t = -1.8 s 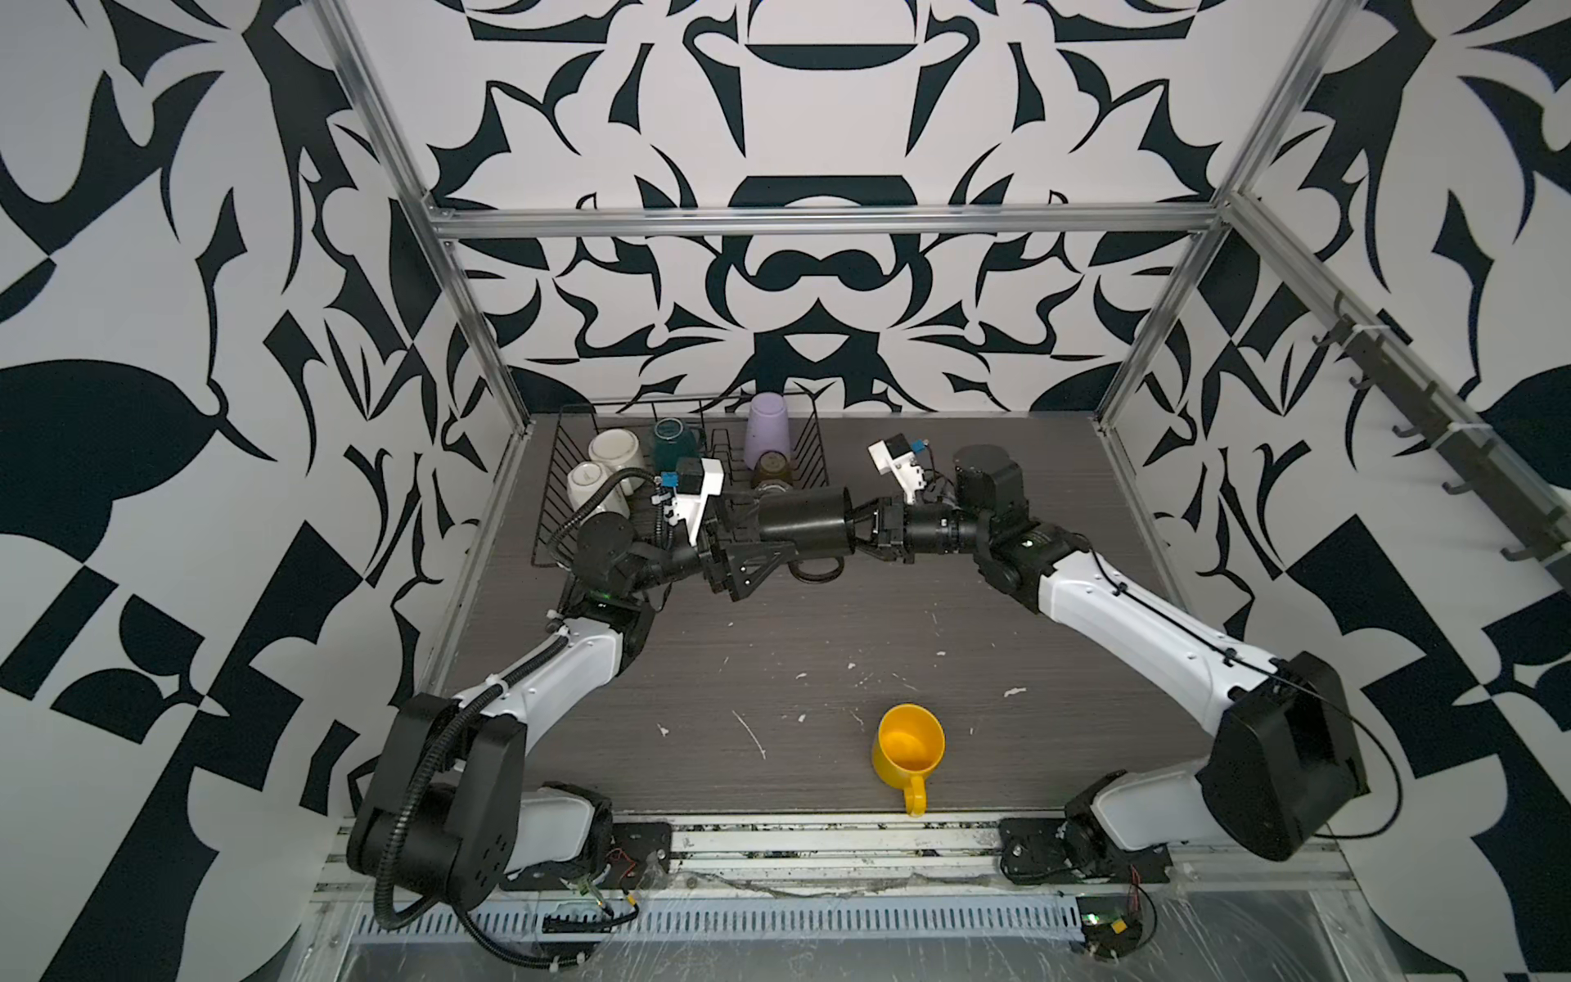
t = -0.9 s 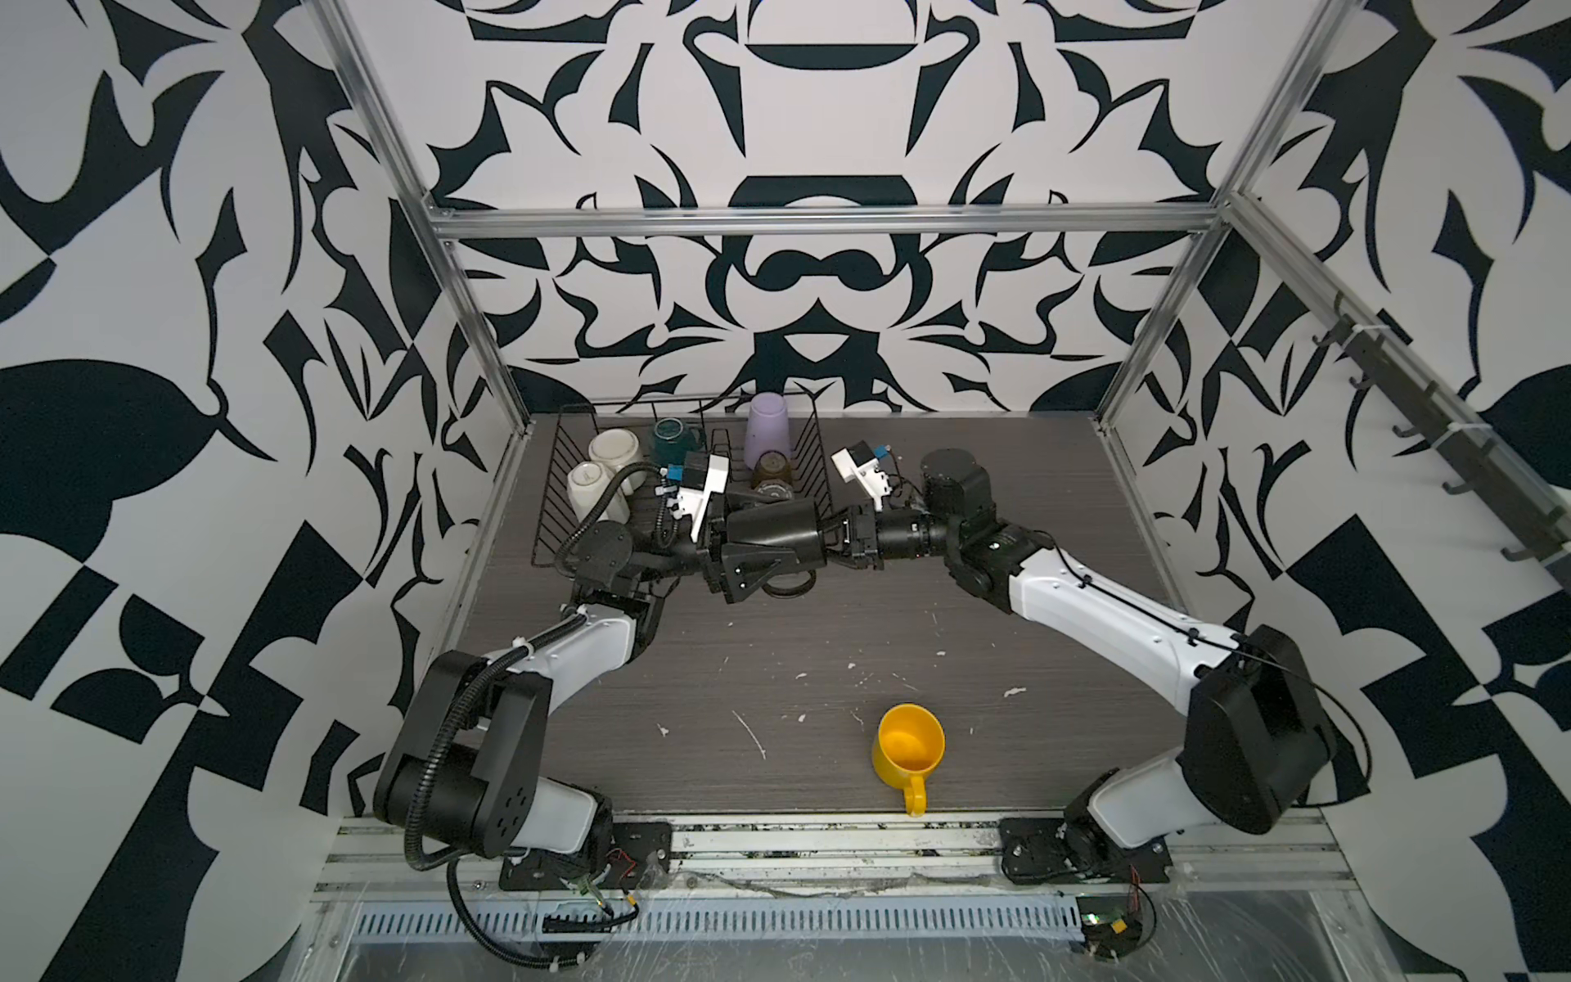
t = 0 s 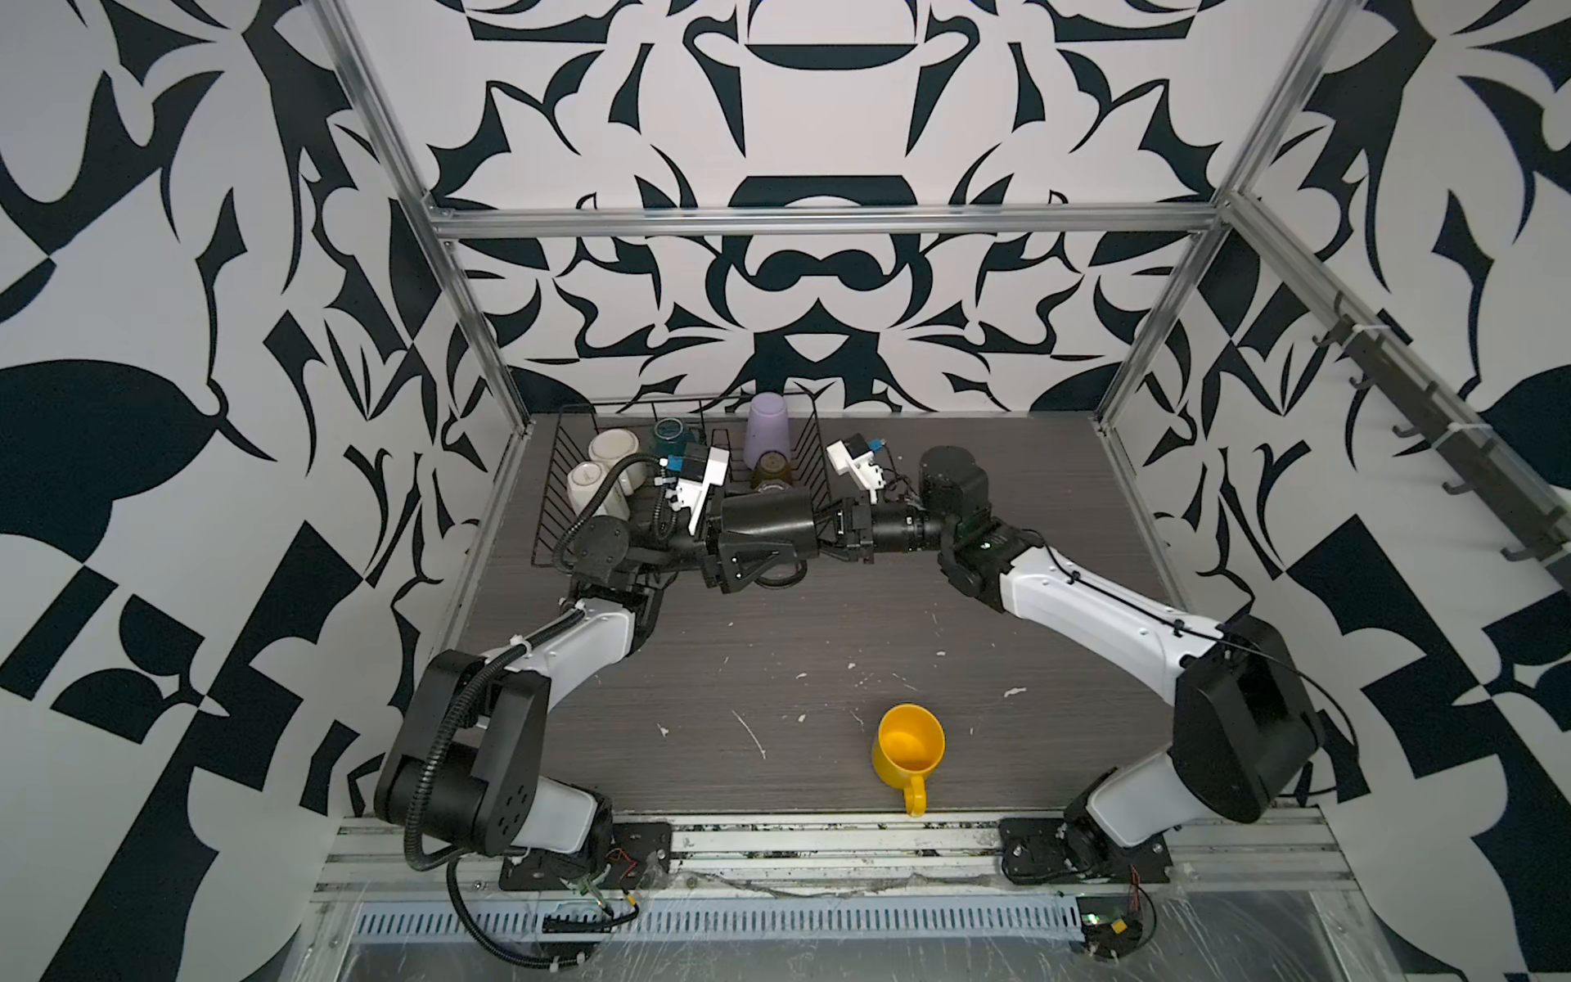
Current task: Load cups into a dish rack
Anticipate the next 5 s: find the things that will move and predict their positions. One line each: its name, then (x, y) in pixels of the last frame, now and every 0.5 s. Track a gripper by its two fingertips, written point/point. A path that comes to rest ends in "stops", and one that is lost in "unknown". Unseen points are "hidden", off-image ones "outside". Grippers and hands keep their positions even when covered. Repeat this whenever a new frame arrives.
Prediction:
black mug: (768, 528) (770, 524) (763, 499) (750, 468) (708, 466) (694, 461) (695, 457) (697, 462) (700, 466) (705, 473) (710, 480)
left gripper: (785, 506)/(790, 552) (785, 502)/(790, 548) (778, 485)/(785, 523) (762, 464)/(770, 490) (716, 460)/(719, 484) (697, 453)/(702, 480) (692, 450)/(703, 476) (690, 458)/(710, 476) (690, 464)/(716, 478) (691, 473)/(723, 481) (692, 481)/(730, 486)
right gripper: (798, 520)/(798, 533) (800, 517)/(800, 529) (833, 508)/(836, 519) (875, 499)/(882, 509) (885, 509)/(890, 518) (888, 517)/(893, 526) stops

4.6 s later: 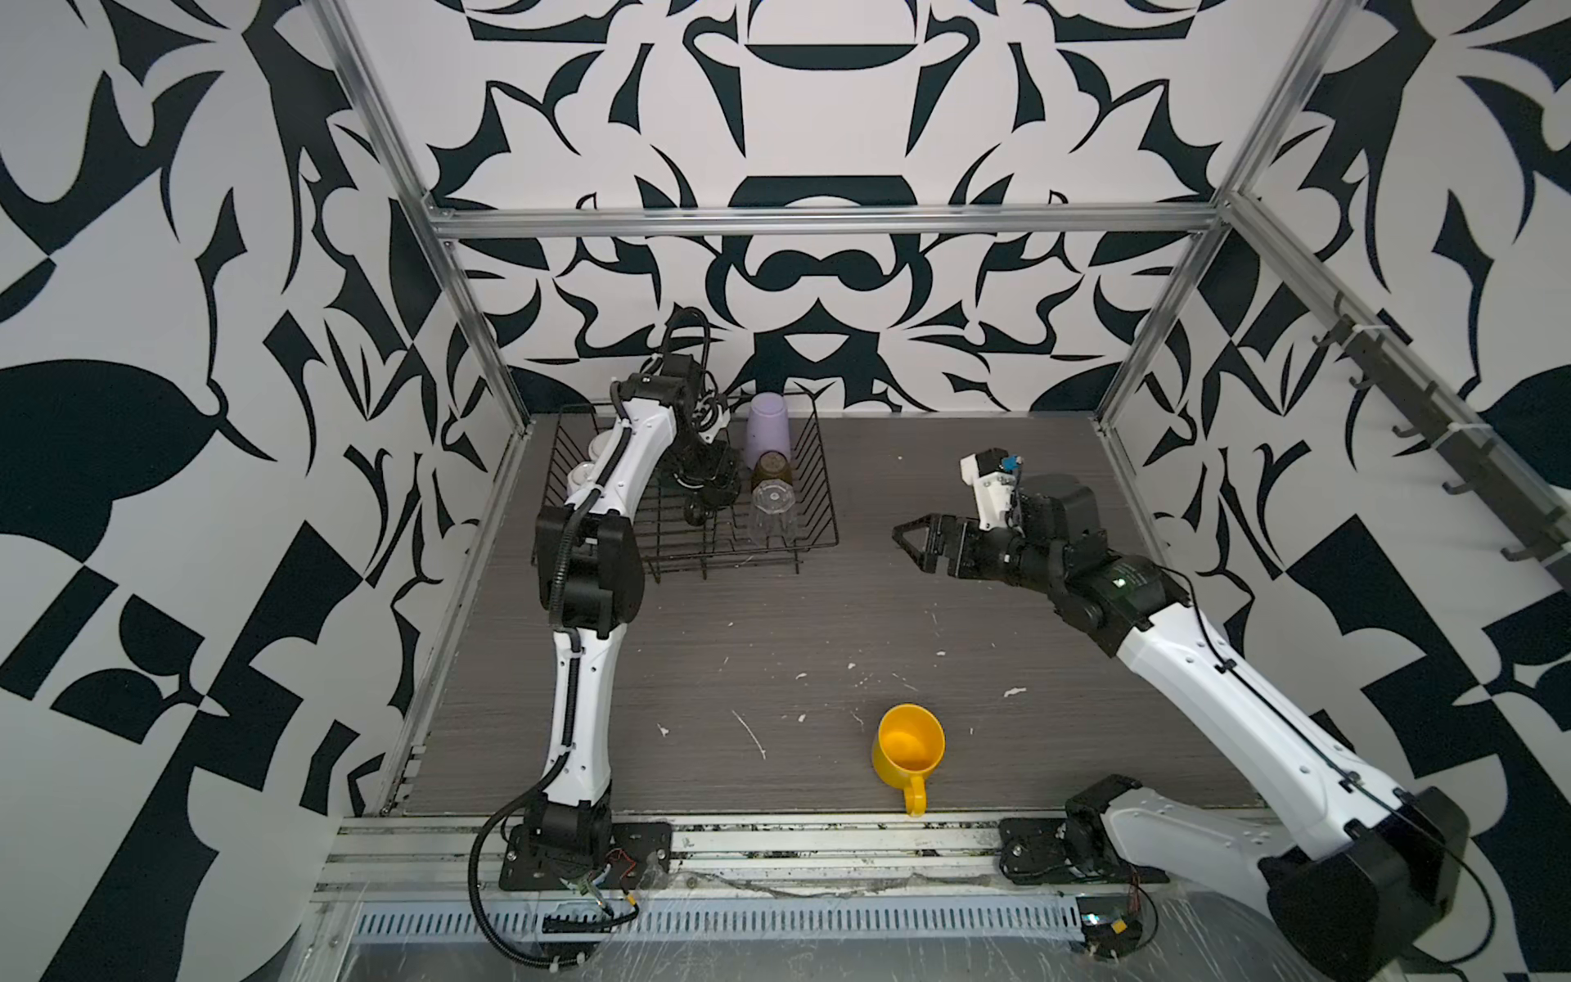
yellow mug: (908, 749) (908, 749) (908, 749) (908, 749) (908, 749) (908, 749) (908, 749) (908, 749) (908, 749) (879, 712) (869, 599)
left gripper: (692, 476)/(727, 484) (692, 483)/(732, 487) (692, 486)/(736, 489) (684, 482)/(742, 484) (673, 458)/(723, 462) (645, 438)/(677, 449) (652, 469)/(674, 484) (655, 482)/(670, 499) (651, 484)/(668, 503) (651, 489)/(668, 508) (685, 474)/(697, 508)
right gripper: (891, 528)/(896, 538) (891, 528)/(896, 538) (891, 528)/(896, 538) (894, 532)/(899, 542) (899, 550)/(905, 560) (905, 613)/(916, 626) (927, 682)/(940, 700) (921, 719)/(938, 740) (911, 729)/(925, 746) (889, 709)/(901, 727) (891, 594)/(893, 609)

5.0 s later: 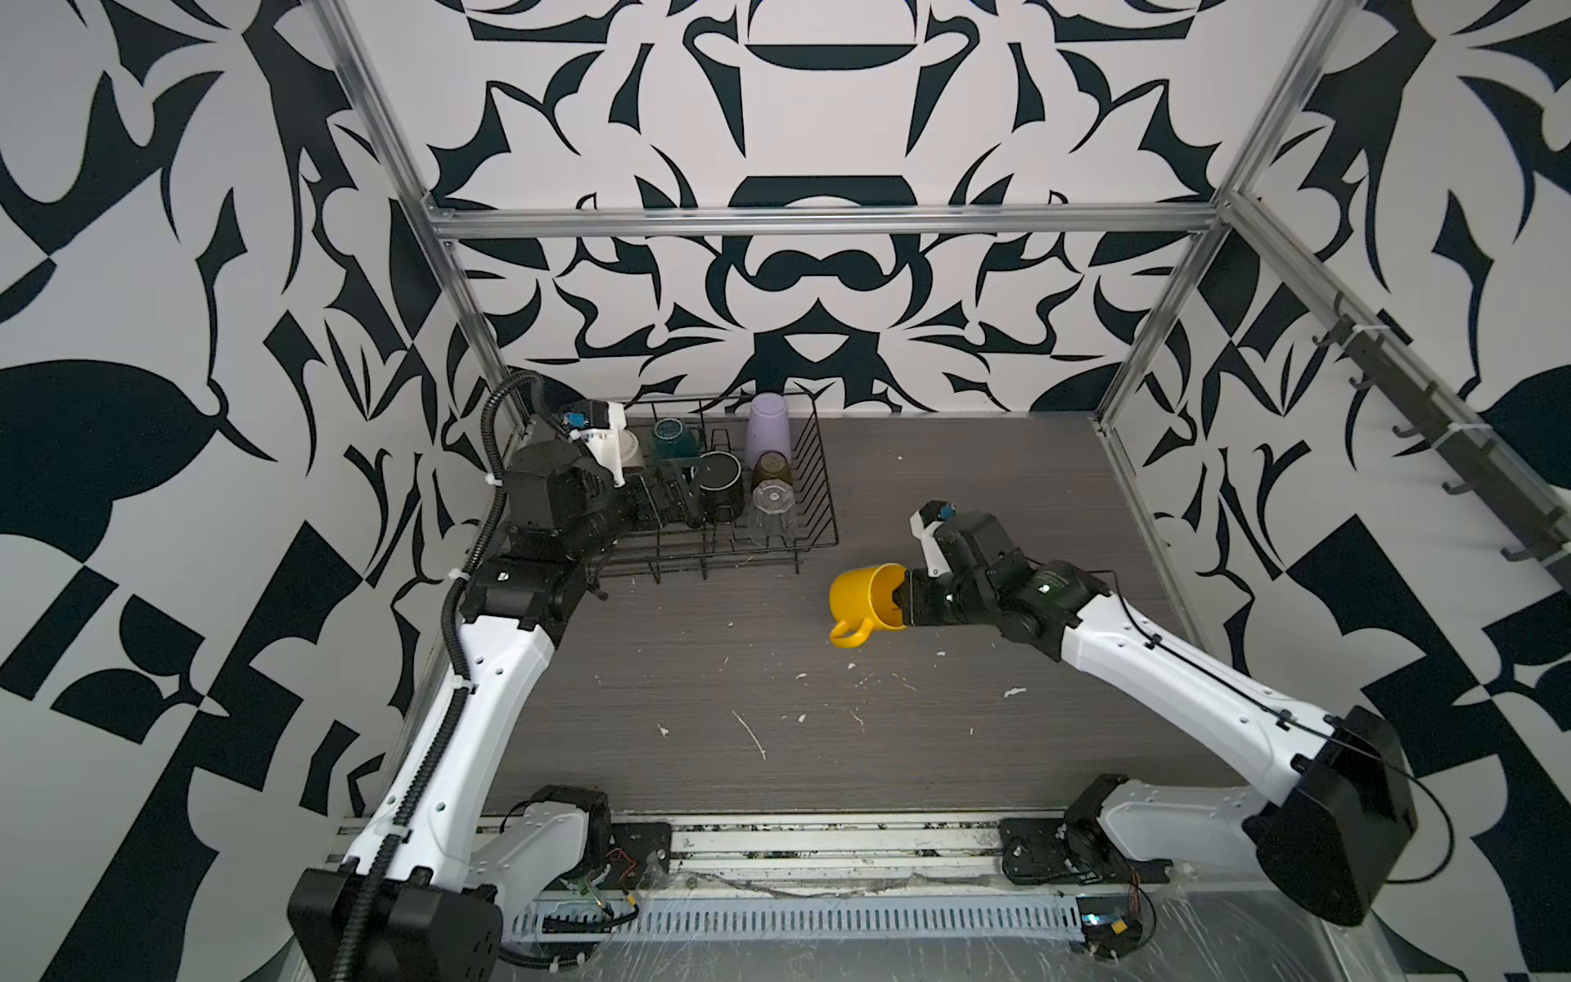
yellow mug: (869, 599) (844, 565) (824, 538) (812, 526) (804, 521) (796, 517) stops
left gripper: (685, 474)/(697, 508) (719, 472)/(729, 502) (752, 478)/(760, 500) (780, 496)/(787, 500) (795, 508)/(801, 494) (799, 508)/(804, 488) (800, 508)/(805, 488) (802, 510)/(807, 490) (801, 502)/(806, 495) stops
right gripper: (891, 594)/(893, 609) (867, 556)/(869, 569) (850, 528)/(851, 541) (845, 519)/(845, 534) (839, 516)/(839, 531) (832, 512)/(832, 527) (830, 511)/(830, 525) (833, 509)/(833, 524) (829, 498)/(829, 513) stops

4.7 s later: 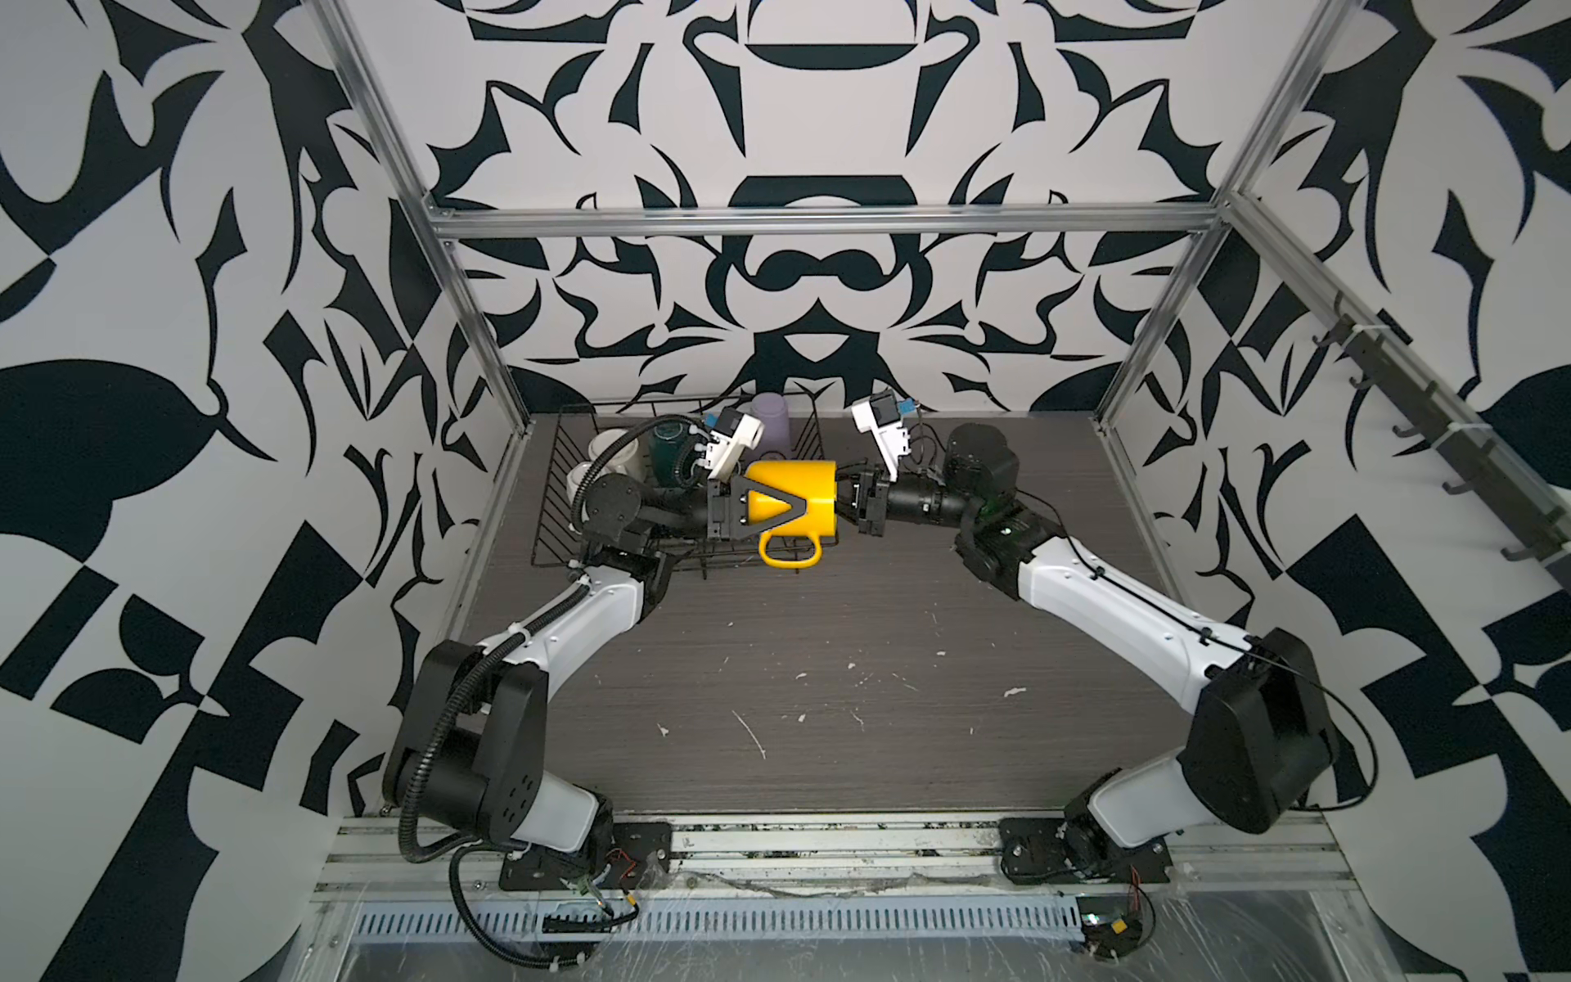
yellow mug: (790, 503) (792, 508) (793, 512) (759, 489) (717, 459) (675, 484) (664, 489) (654, 493) (643, 498) stops
left gripper: (803, 496)/(808, 506) (804, 498)/(809, 509) (805, 500)/(810, 512) (772, 479)/(779, 487) (731, 452)/(741, 454) (692, 476)/(704, 479) (674, 483)/(691, 482) (656, 489)/(678, 485) (638, 496)/(665, 489) (634, 501)/(670, 495) (629, 505)/(675, 497)
right gripper: (822, 493)/(822, 508) (825, 497)/(825, 512) (827, 500)/(827, 515) (844, 508)/(850, 522) (864, 518)/(879, 530) (889, 538)/(901, 547) (896, 541)/(908, 552) (903, 544)/(916, 556) (911, 547)/(923, 560) stops

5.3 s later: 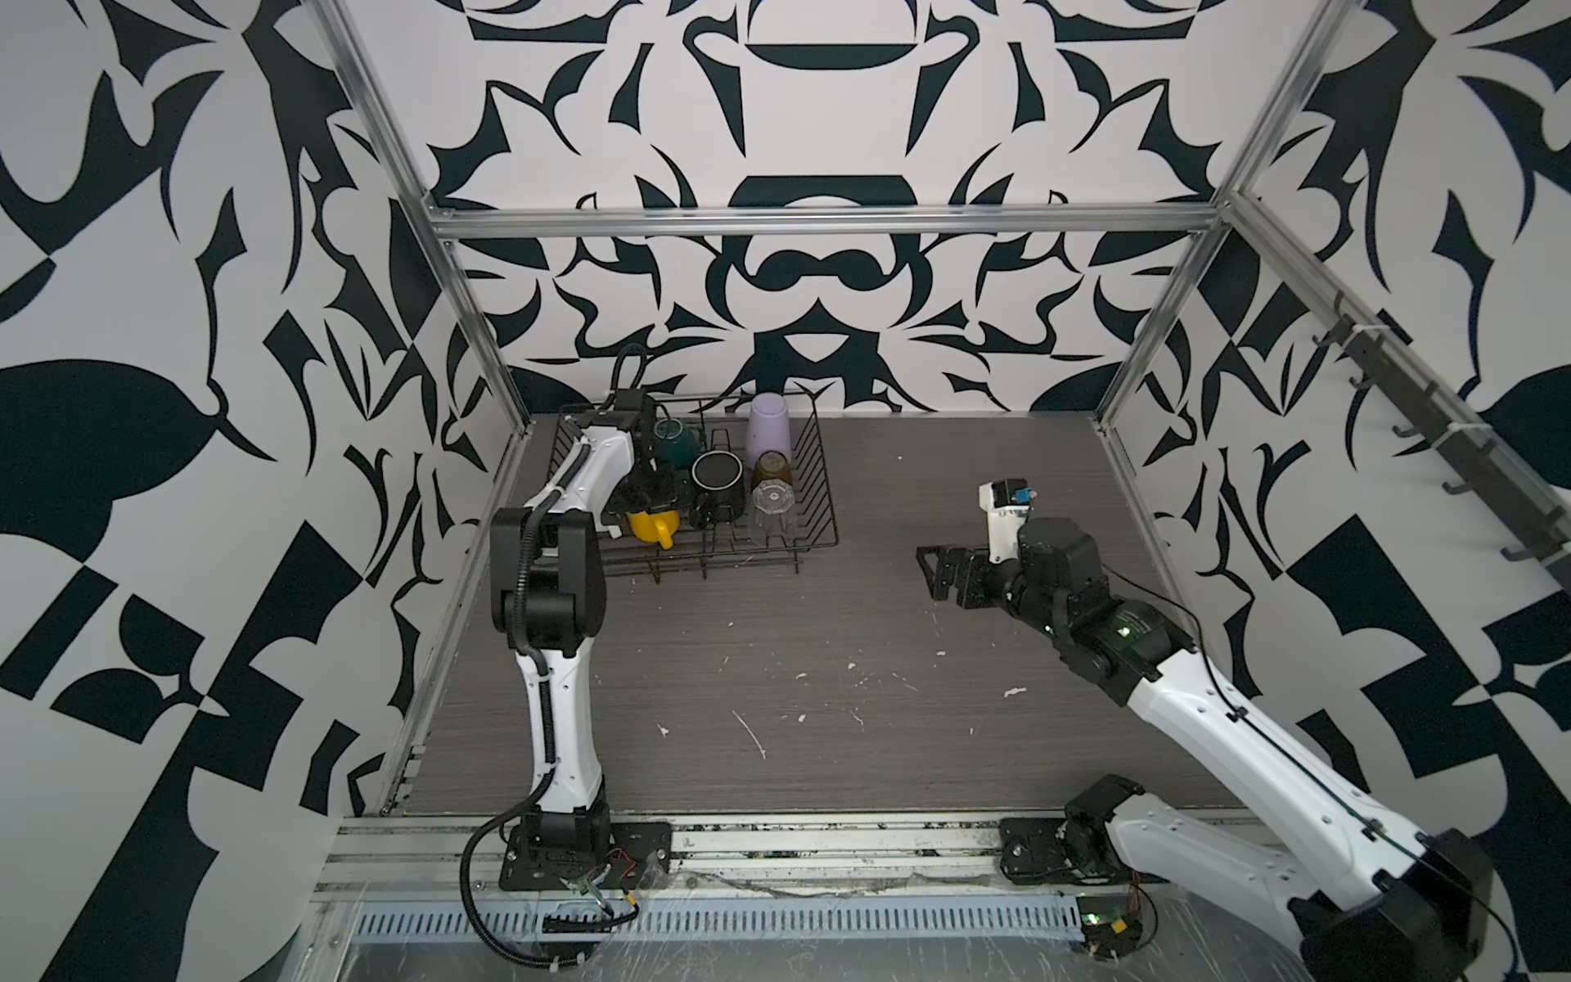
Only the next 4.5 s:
left gripper: (626, 503)/(678, 496) (626, 477)/(678, 471) (626, 489)/(660, 496) (592, 564)/(638, 569) (550, 545)/(636, 545) stops
right gripper: (916, 550)/(925, 562) (914, 552)/(923, 564) (931, 539)/(939, 555) (984, 565)/(1014, 562) (989, 567)/(1073, 570) (992, 589)/(1083, 594) (989, 567)/(1082, 573) stops

